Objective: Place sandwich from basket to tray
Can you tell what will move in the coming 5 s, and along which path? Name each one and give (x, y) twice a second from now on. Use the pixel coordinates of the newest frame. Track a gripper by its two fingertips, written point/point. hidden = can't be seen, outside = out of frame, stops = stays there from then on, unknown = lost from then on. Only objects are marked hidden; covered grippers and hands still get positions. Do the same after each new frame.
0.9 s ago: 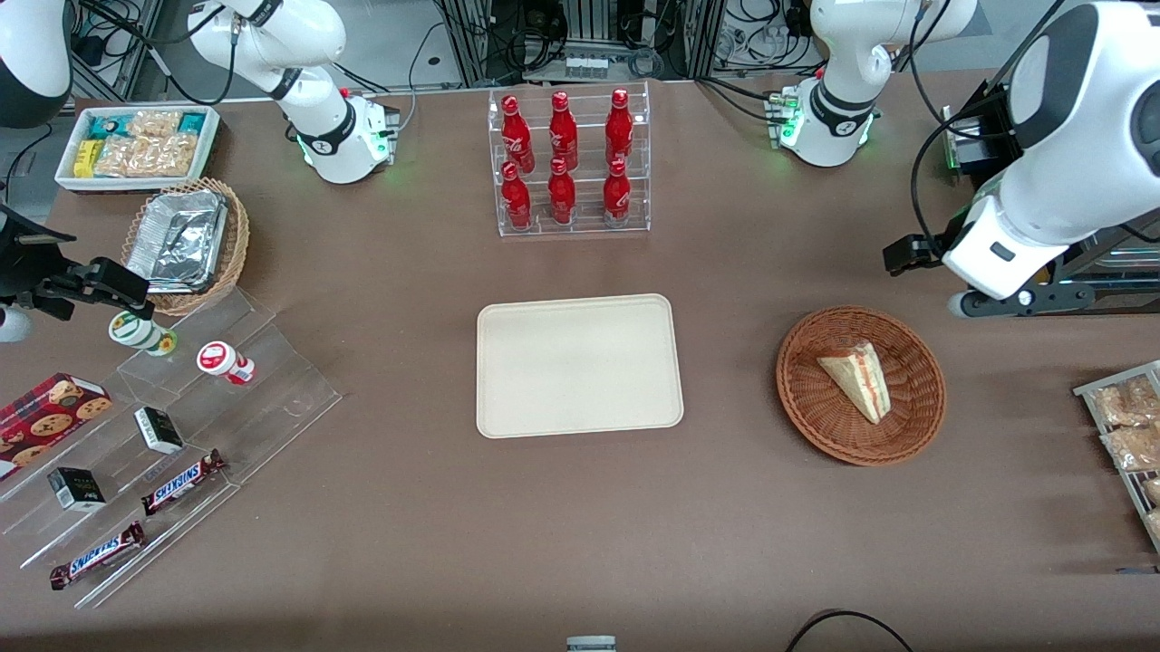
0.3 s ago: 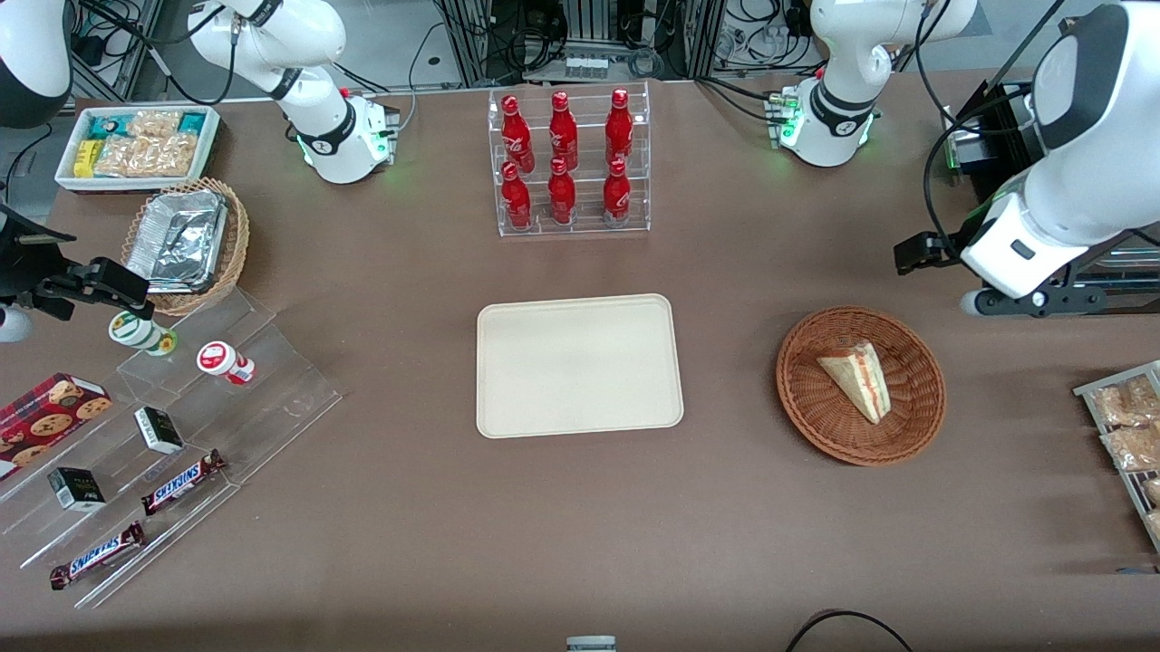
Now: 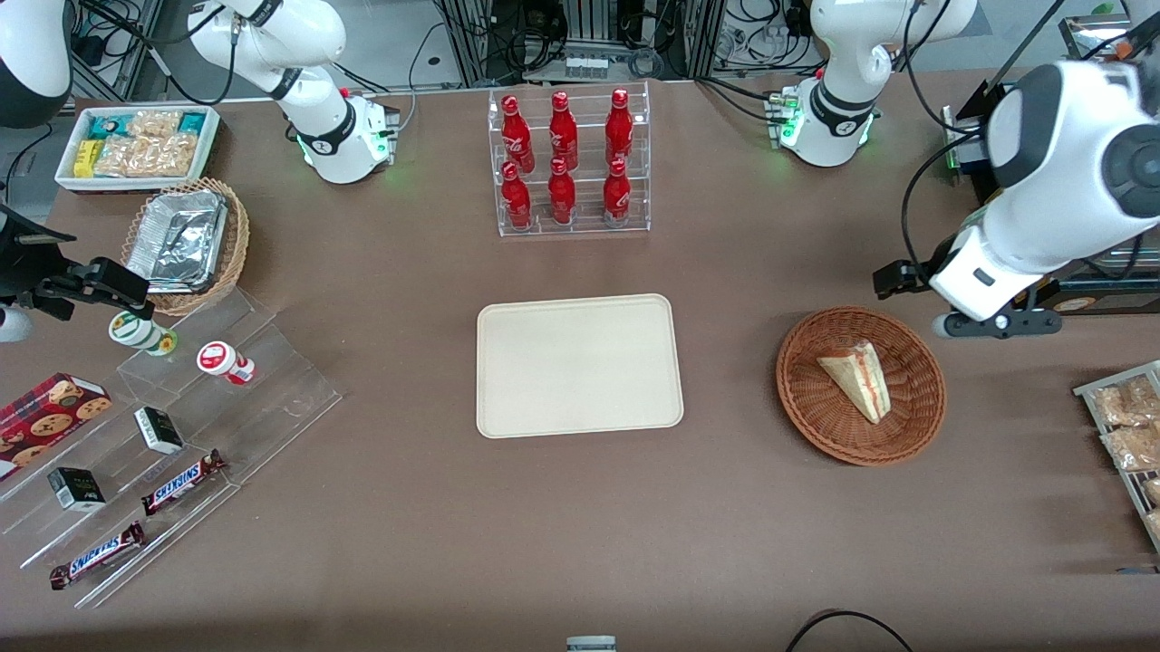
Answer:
triangular sandwich: (857, 379) (857, 379) (857, 379) (857, 379) (857, 379) (857, 379) (857, 379) (842, 368) (788, 360) (702, 354) (624, 351)
gripper: (882, 294)/(945, 291) (862, 318)/(918, 315) (883, 339)/(930, 323) (858, 369)/(895, 340) (850, 372)/(887, 344) (843, 377)/(878, 348) (843, 375)/(866, 355) (839, 351)/(851, 344) (788, 335)/(796, 332) (697, 325)/(705, 324) (615, 323)/(623, 322)

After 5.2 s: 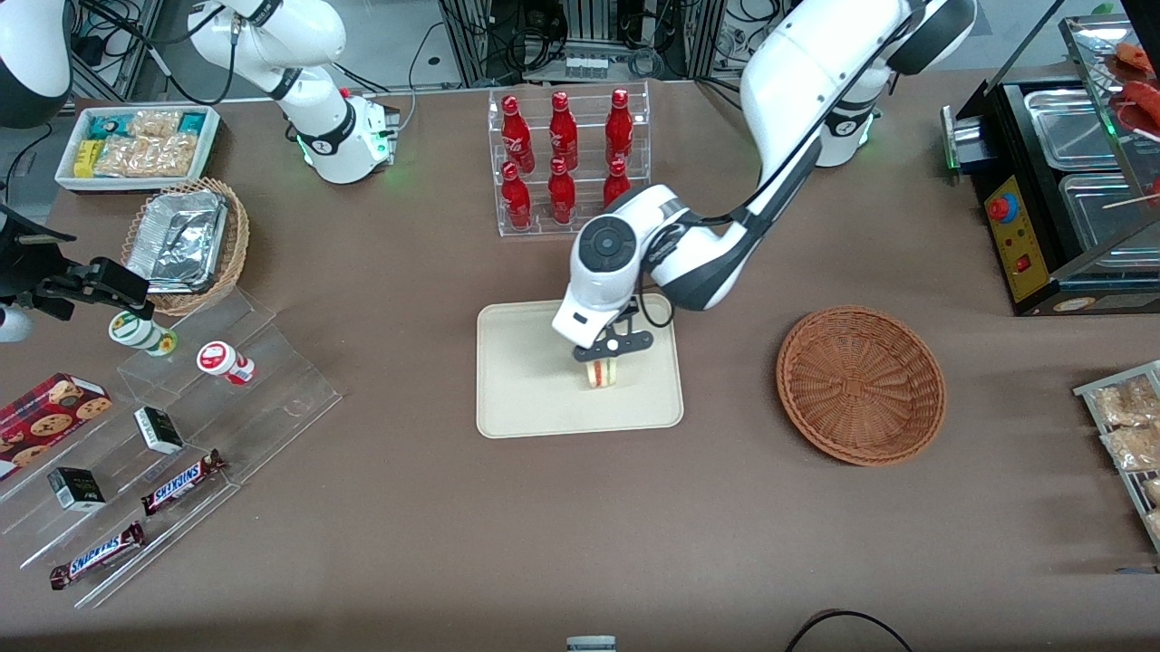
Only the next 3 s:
gripper: (594, 328)/(601, 327) (579, 333)/(587, 331) (581, 337)/(591, 334) (560, 346)/(602, 333) (578, 338)/(630, 325) (684, 341)/(742, 336) (780, 318)/(843, 323)

